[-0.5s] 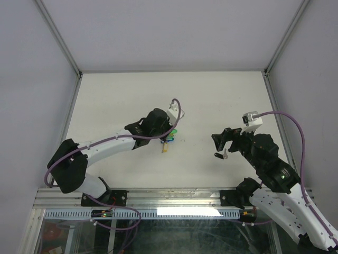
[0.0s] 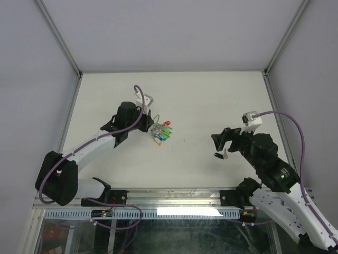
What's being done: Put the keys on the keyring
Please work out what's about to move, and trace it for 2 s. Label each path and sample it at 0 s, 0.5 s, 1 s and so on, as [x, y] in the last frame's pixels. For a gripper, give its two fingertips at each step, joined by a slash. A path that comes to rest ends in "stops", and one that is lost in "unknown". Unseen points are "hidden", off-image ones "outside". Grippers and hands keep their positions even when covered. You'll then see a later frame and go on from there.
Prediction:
keyring with colorful tagged keys: [161, 131] [151, 126] [142, 125] [135, 126] [135, 126]
robot's left gripper: [153, 121]/[153, 122] [143, 116]/[144, 116] [131, 117]/[132, 117] [112, 122]/[117, 120] [101, 116]/[116, 112]

